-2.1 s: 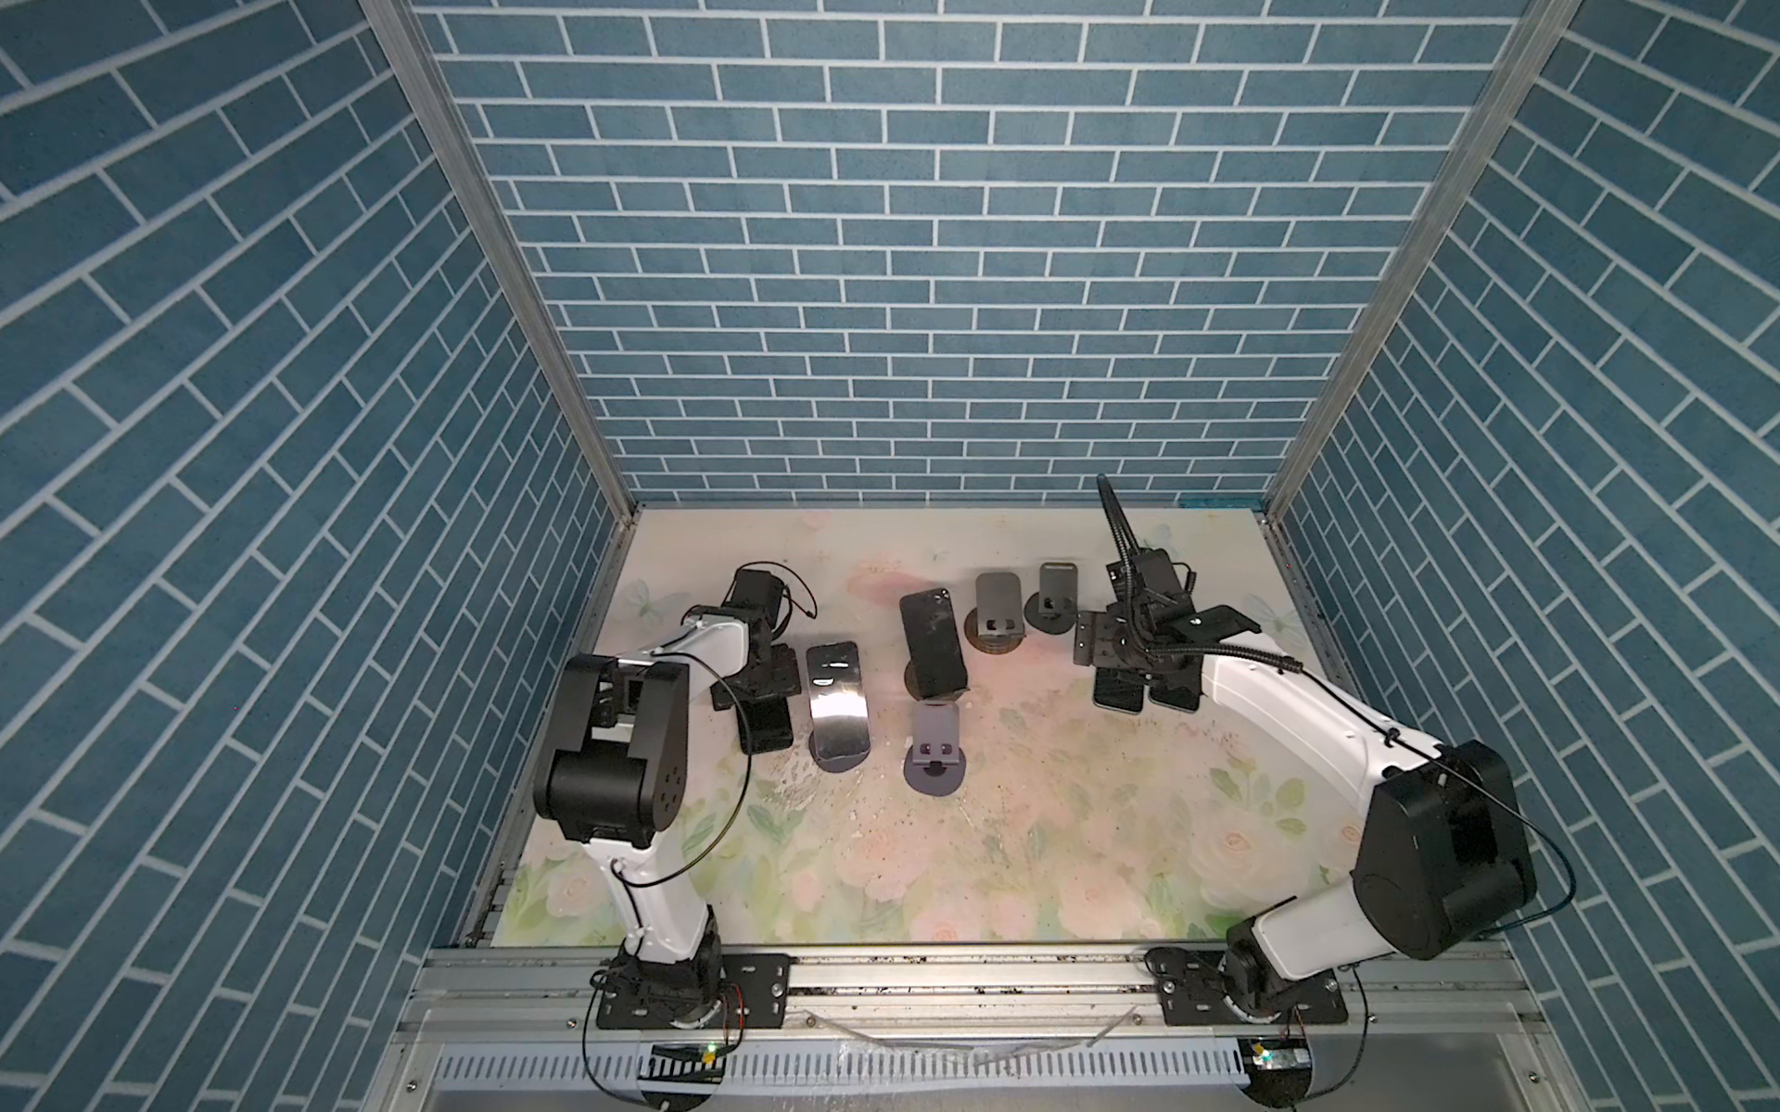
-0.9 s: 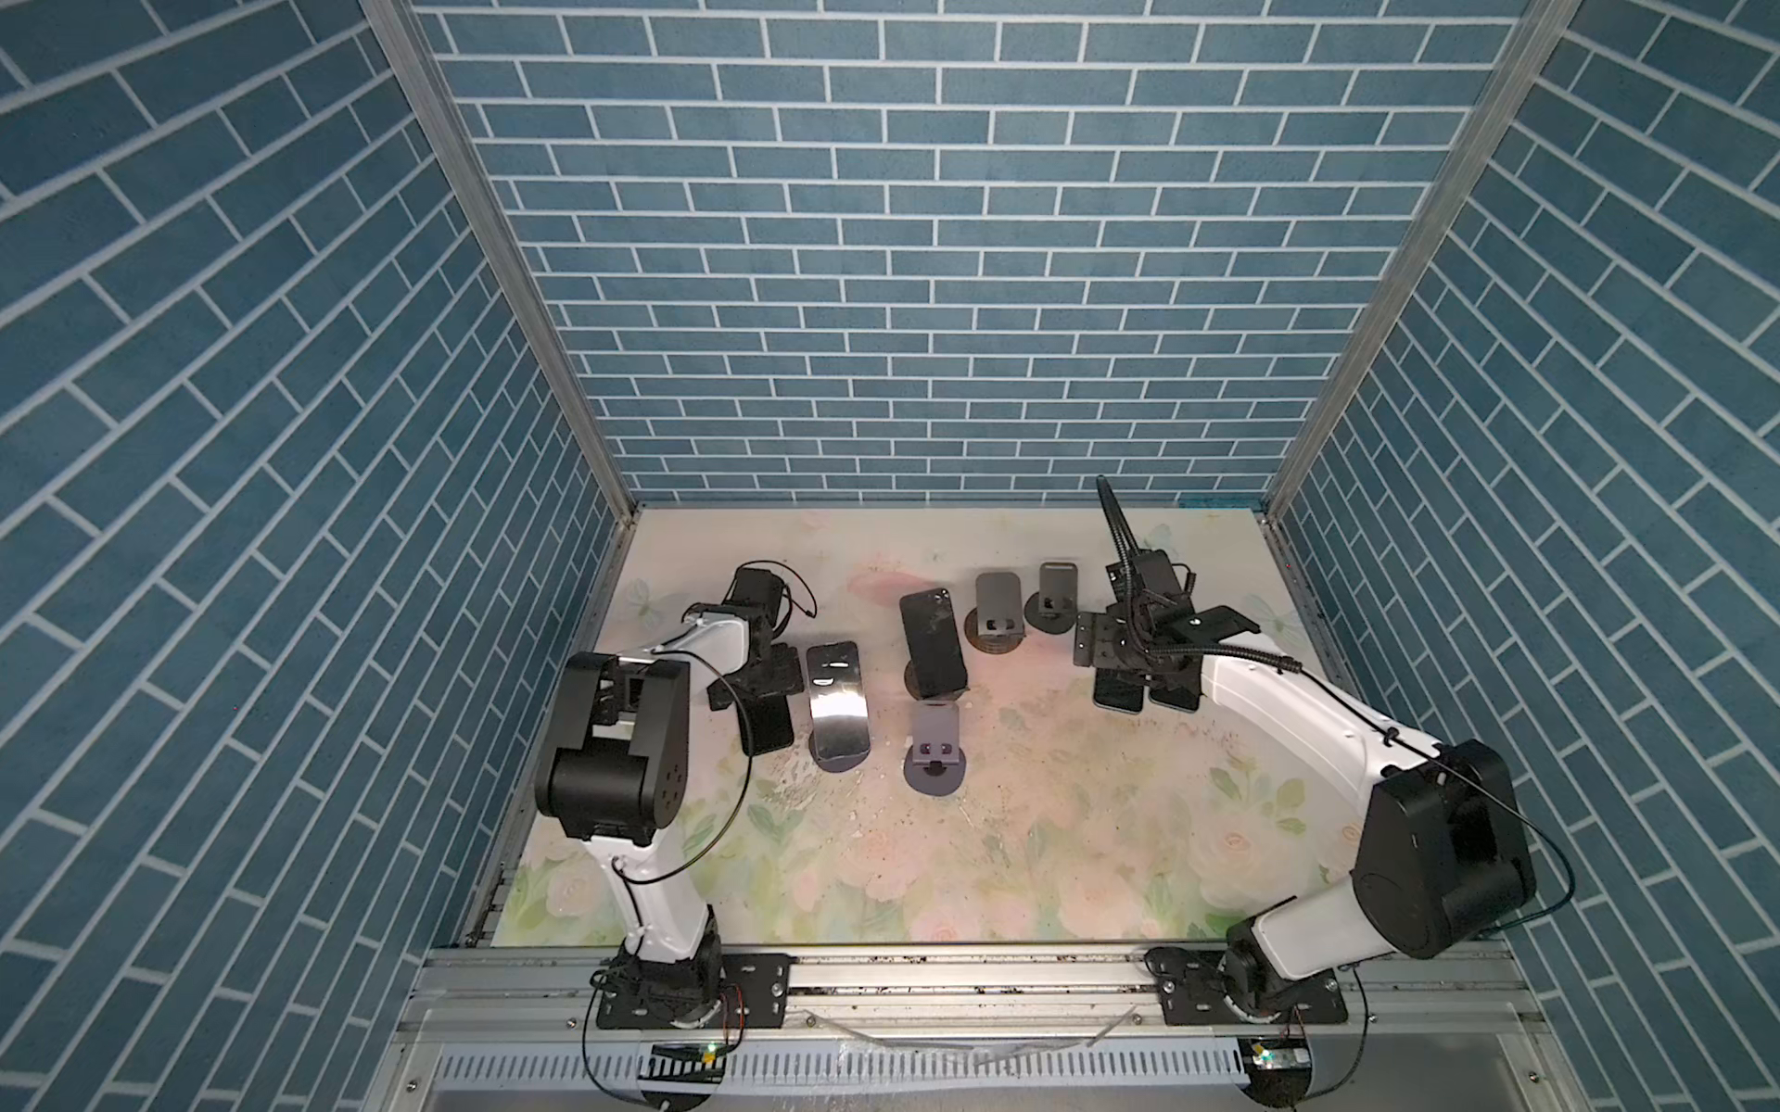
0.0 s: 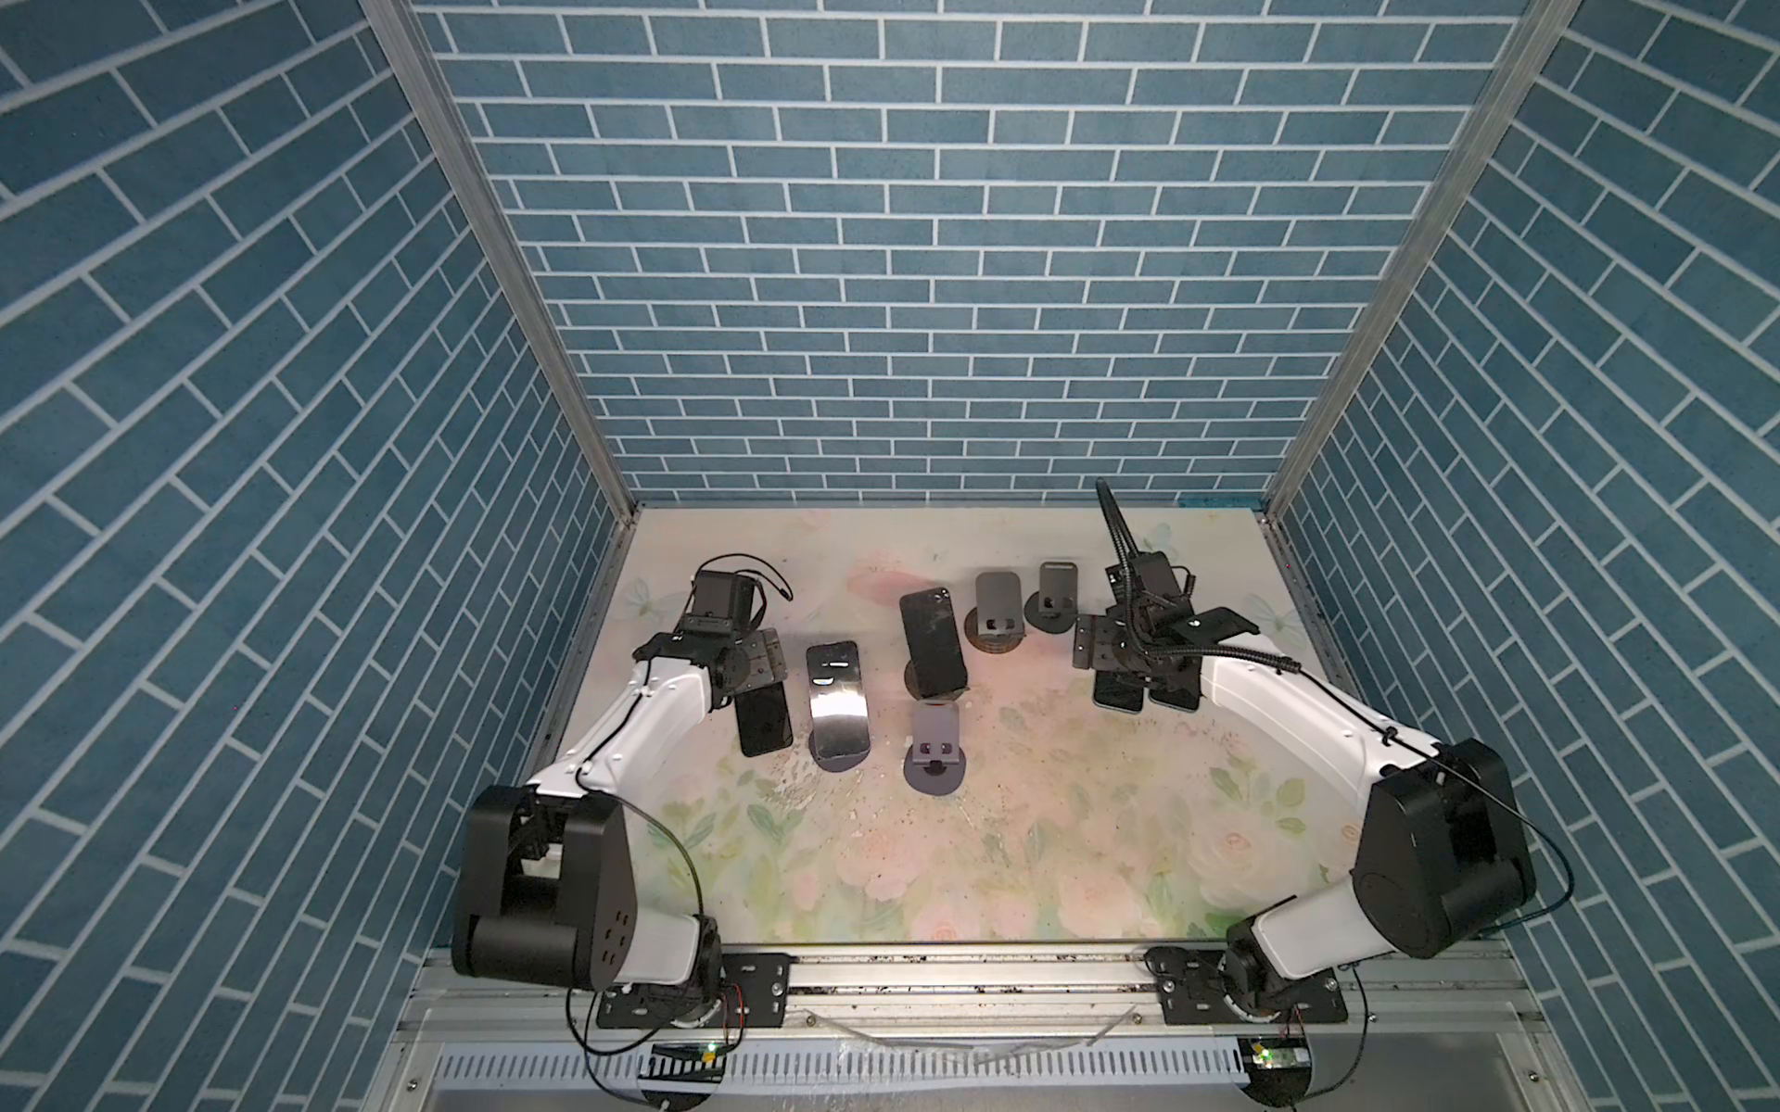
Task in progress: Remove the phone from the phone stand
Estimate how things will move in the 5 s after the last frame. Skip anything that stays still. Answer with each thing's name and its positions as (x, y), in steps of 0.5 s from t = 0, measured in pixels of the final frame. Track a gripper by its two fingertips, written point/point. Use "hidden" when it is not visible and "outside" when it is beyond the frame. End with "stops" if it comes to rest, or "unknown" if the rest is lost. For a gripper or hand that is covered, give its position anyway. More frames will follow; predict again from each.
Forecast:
purple phone stand: (934, 748) (934, 748) (934, 748) (934, 748) (934, 748) (937, 748) (943, 746) (962, 740) (998, 723) (1038, 700) (1058, 677)
robot's left gripper: (704, 677)/(767, 659) (710, 689)/(772, 665) (726, 689)/(787, 666) (727, 694)/(789, 671) (727, 697)/(789, 675) (728, 698)/(790, 675) (729, 699)/(790, 676) (730, 699)/(792, 677) (737, 699)/(799, 677) (757, 685)/(821, 670) (782, 669)/(851, 666)
robot's right gripper: (1080, 642)/(1139, 649) (1044, 656)/(1102, 660) (978, 661)/(1036, 656) (920, 688)/(980, 675) (904, 713)/(965, 697) (910, 725)/(965, 711) (916, 727)/(955, 717) (926, 722)/(962, 713) (977, 710)/(1013, 706) (1022, 676)/(1058, 676) (1041, 652)/(1075, 653)

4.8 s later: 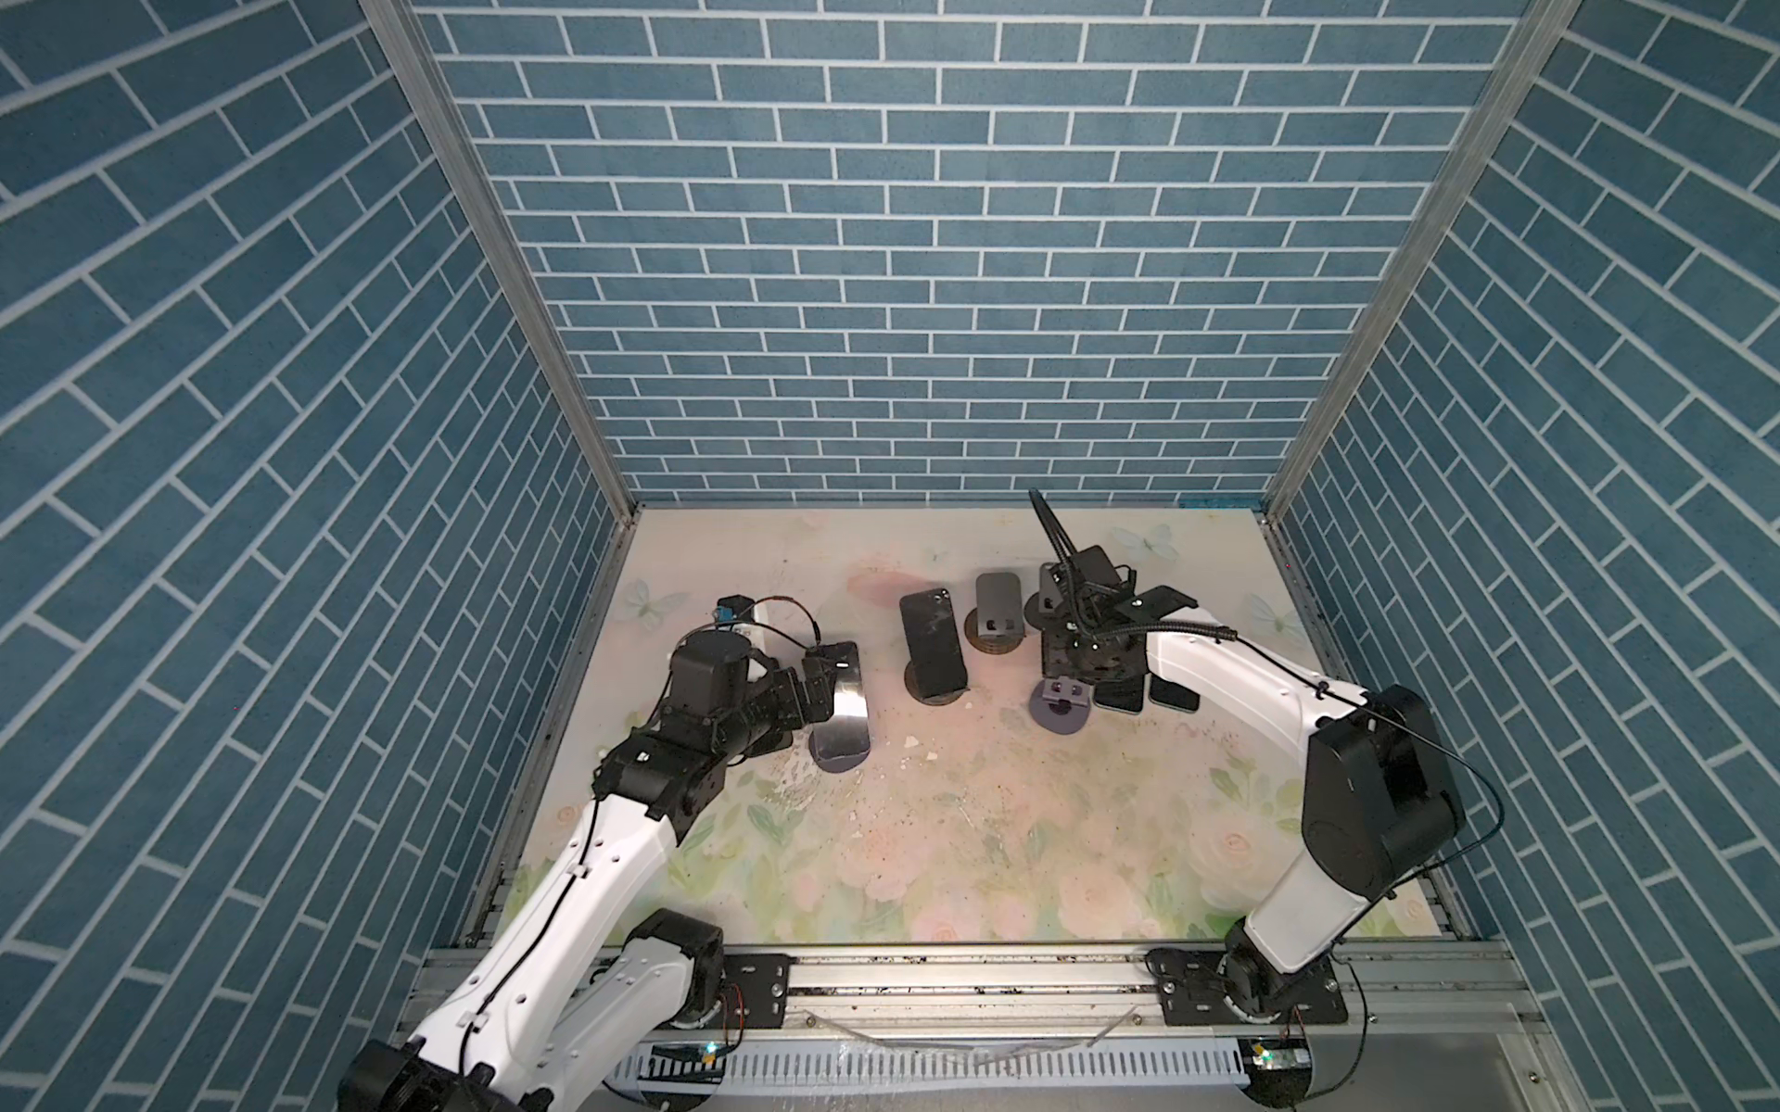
purple phone stand: (1060, 687) (1056, 662) stops
robot's left gripper: (769, 677)/(836, 667) (798, 670)/(869, 674) (803, 665)/(874, 671) (796, 662)/(869, 669) (790, 657)/(864, 663) (786, 656)/(860, 661) (773, 660)/(849, 664) (749, 667)/(827, 667) stops
robot's right gripper: (1043, 661)/(1077, 662) (1039, 643)/(1072, 642) (1031, 627)/(1063, 624) (1026, 626)/(1071, 621) (1047, 586)/(1099, 581) (1032, 593)/(1087, 586) (959, 633)/(1017, 616) (925, 650)/(982, 628) (905, 650)/(962, 629) (903, 649)/(957, 632) (905, 646)/(947, 635)

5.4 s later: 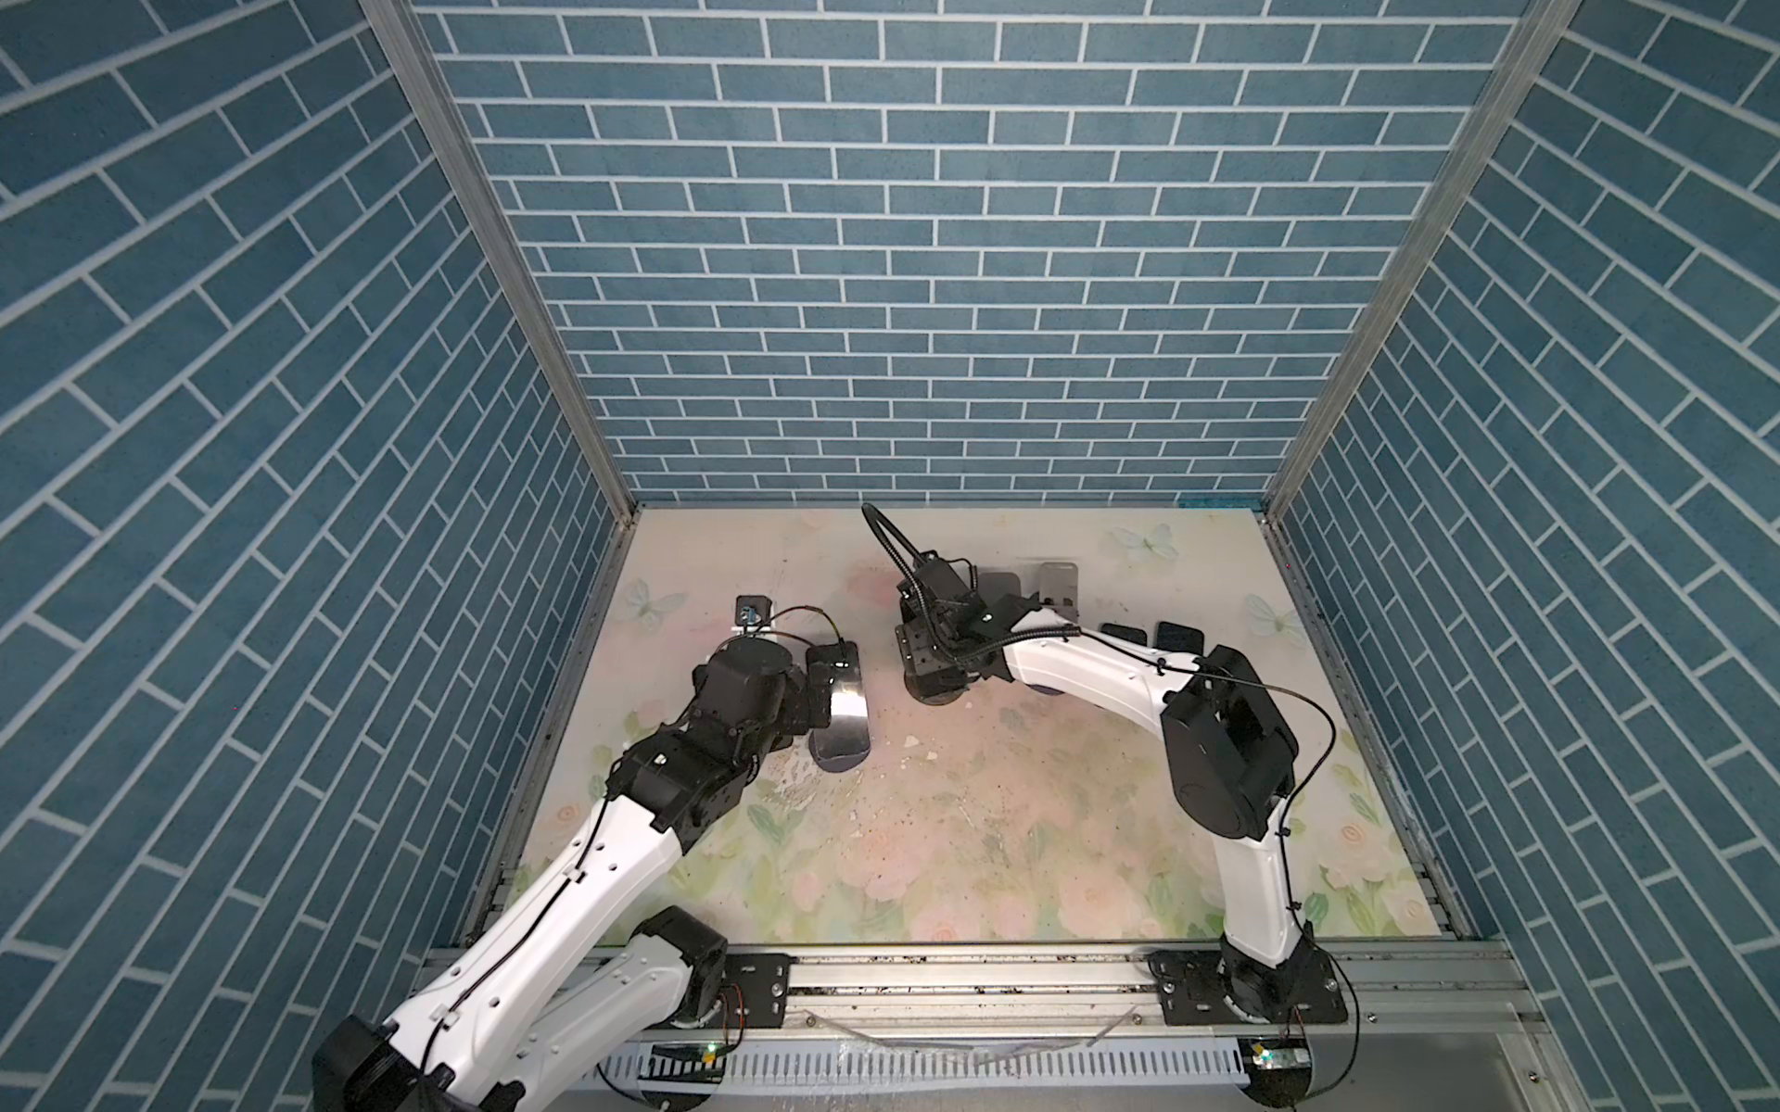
large black phone: (932, 642) (932, 625) (973, 667) (1005, 707) (1014, 734) (1018, 749) stops
robot's right gripper: (904, 646)/(946, 634) (904, 628)/(947, 615) (945, 651)/(988, 638) (979, 715)/(1022, 700) (986, 738)/(1029, 725) (988, 753)/(1030, 740) stops

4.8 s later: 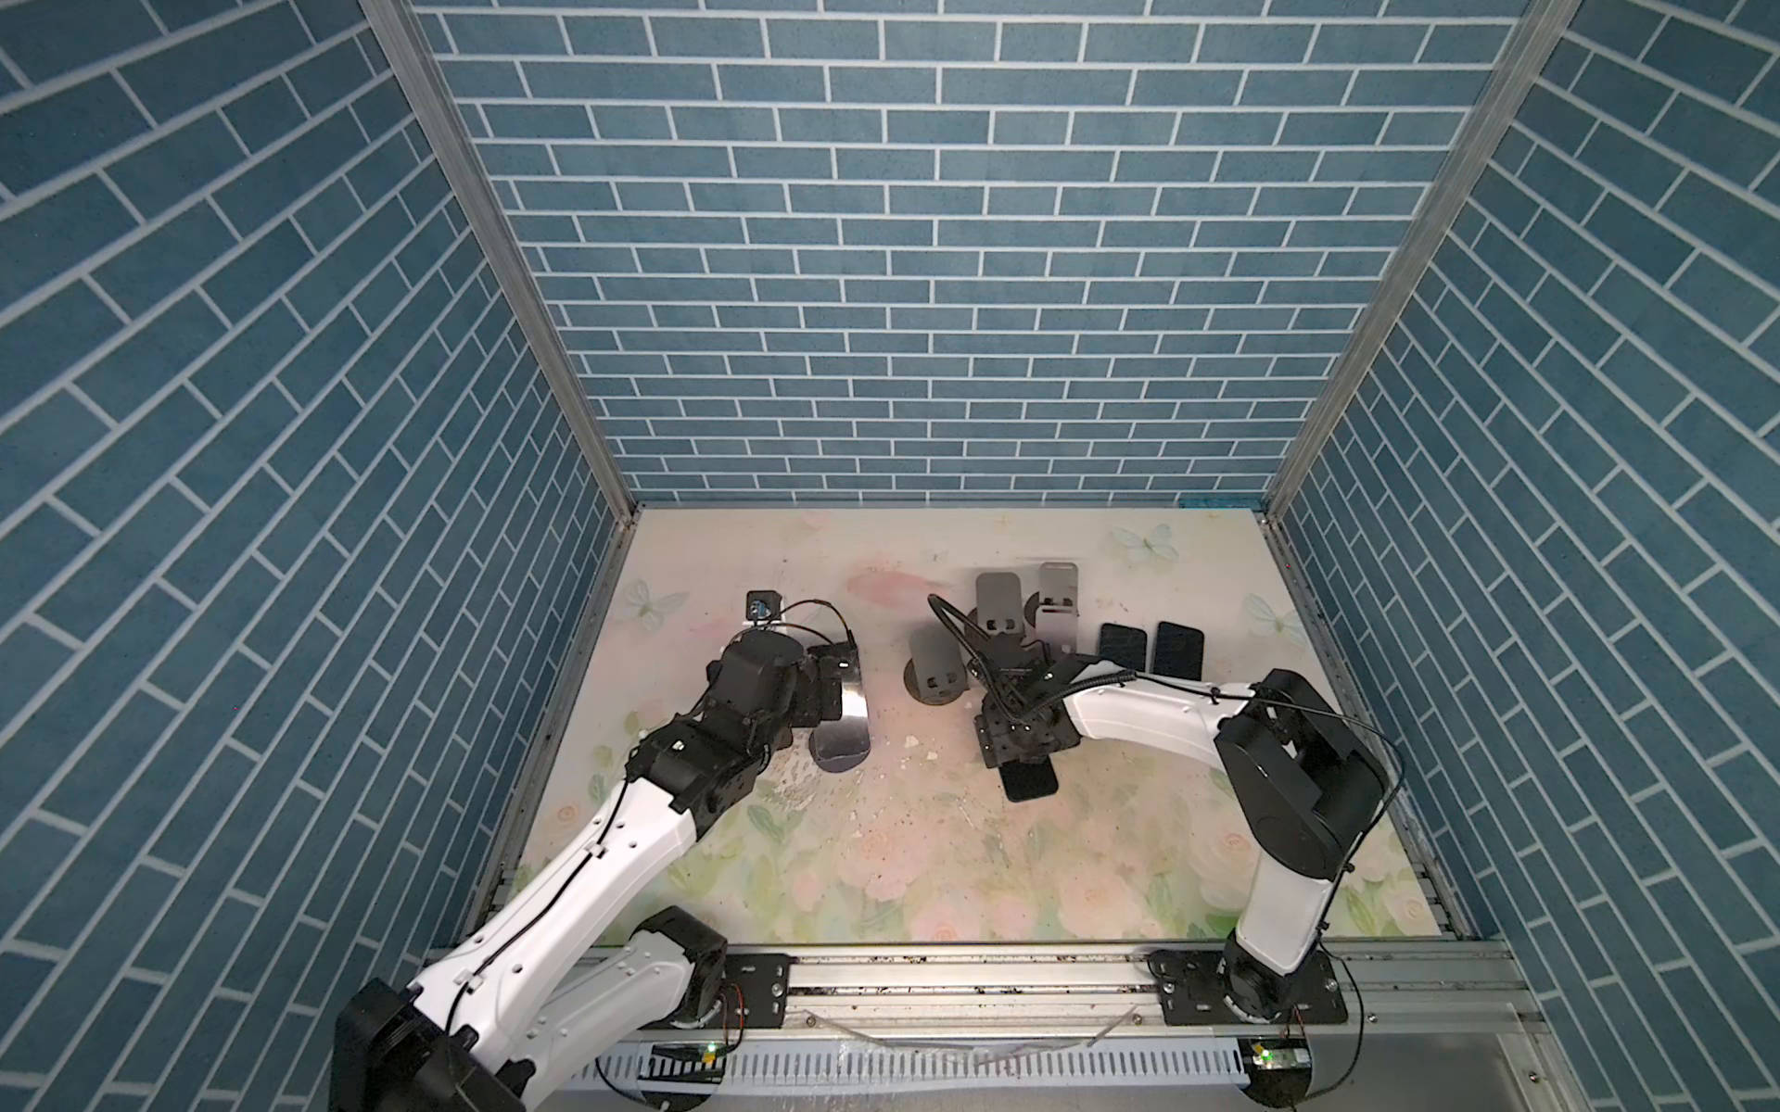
glossy black phone: (837, 695) (837, 695) (837, 695) (837, 695) (837, 695) (837, 695) (837, 695) (837, 693) (837, 690) (810, 689) (749, 708)
robot's left gripper: (755, 664)/(832, 663) (755, 665)/(831, 665) (749, 668)/(826, 664) (763, 694)/(838, 686) (789, 695)/(862, 686) (798, 698)/(868, 689) (805, 695)/(868, 686) (811, 696)/(861, 688) (811, 688)/(863, 681) (789, 672)/(844, 665) (712, 701)/(767, 685)
robot's right gripper: (989, 749)/(1038, 737) (989, 745)/(1040, 733) (972, 694)/(1025, 684) (1011, 654)/(1067, 652) (1026, 667)/(1083, 665) stops

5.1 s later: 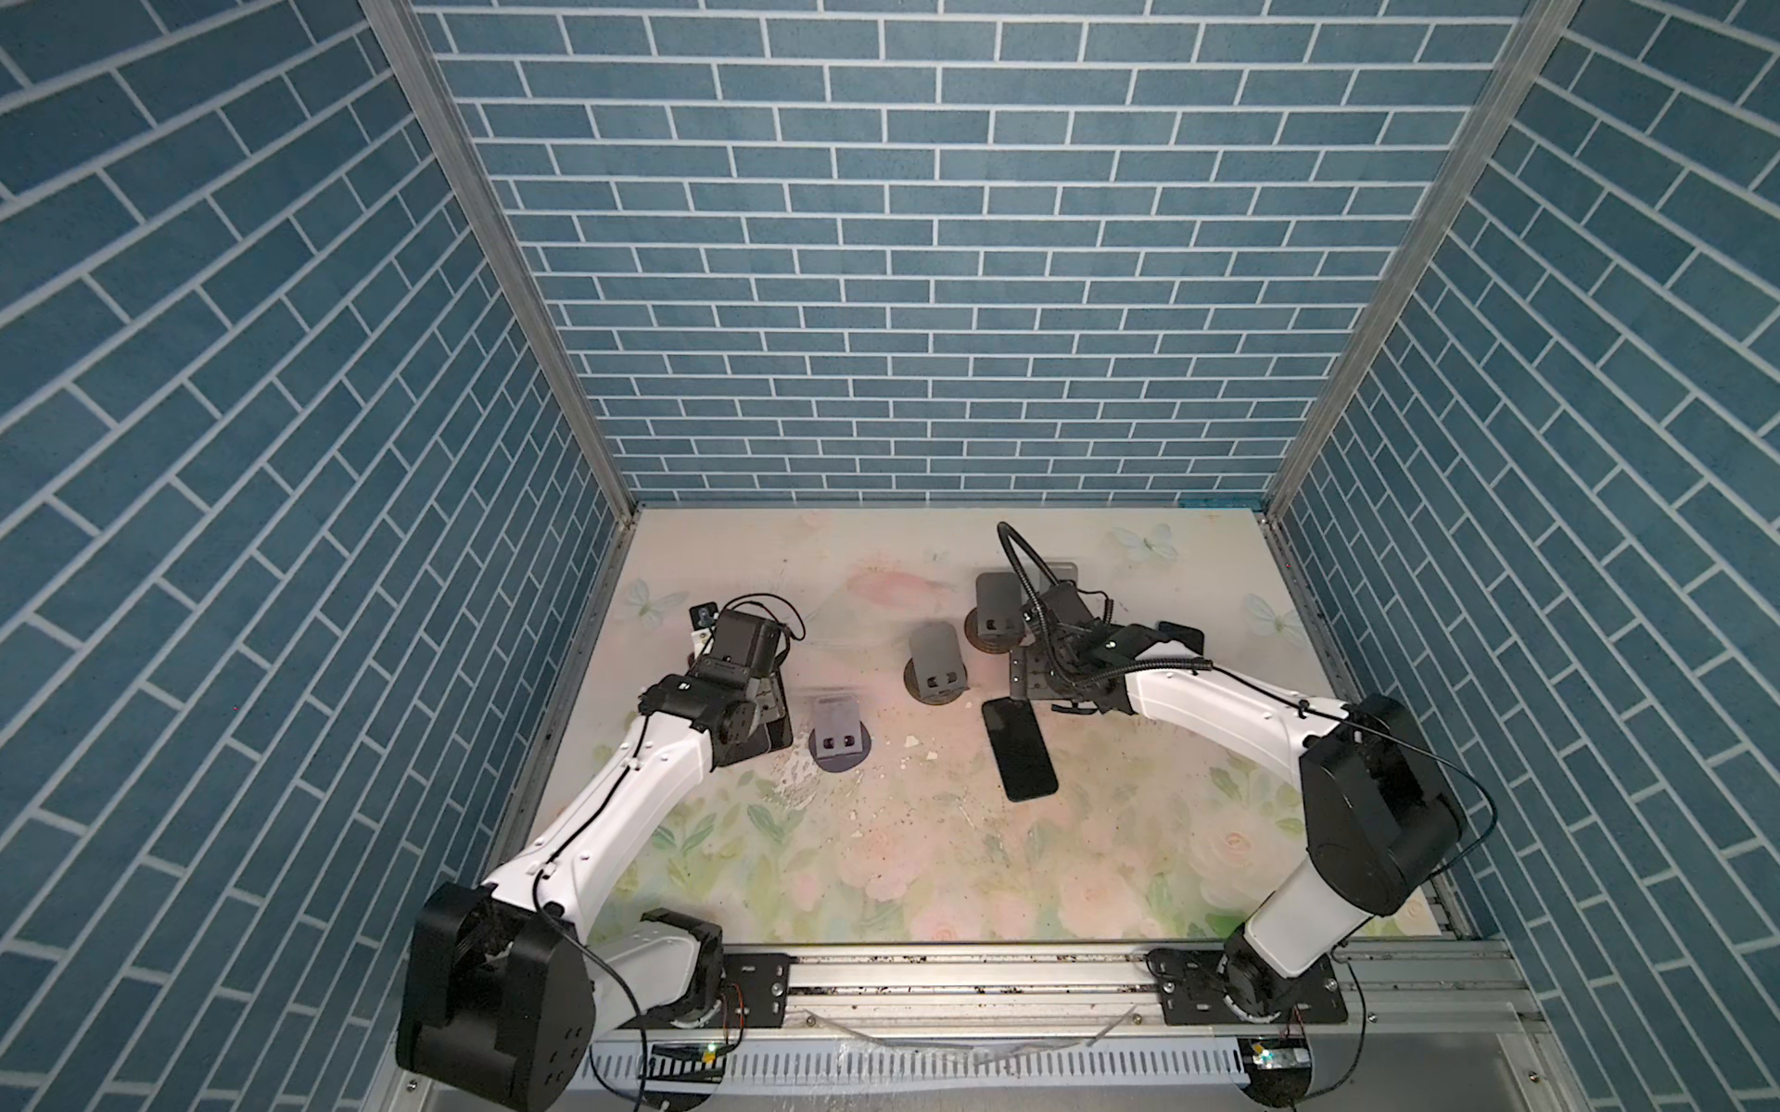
glossy black phone: (737, 712) (704, 734) stops
robot's left gripper: (701, 705)/(756, 689) (670, 731)/(722, 712) (666, 747)/(716, 728) (676, 737)/(726, 720) (678, 737)/(727, 720) (677, 736)/(732, 717) (671, 726)/(730, 705) (641, 710)/(711, 674) (606, 711)/(679, 673) (641, 694)/(712, 673) (677, 652)/(747, 643)
robot's right gripper: (1018, 673)/(1074, 674) (1018, 665)/(1075, 667) (1012, 670)/(1070, 668) (1010, 668)/(1067, 666) (1003, 667)/(1060, 664) (1003, 668)/(1060, 664) (1003, 669)/(1060, 665) (1001, 667)/(1059, 662) (1048, 629)/(1112, 627) (1122, 628)/(1190, 635) (1164, 619)/(1231, 622)

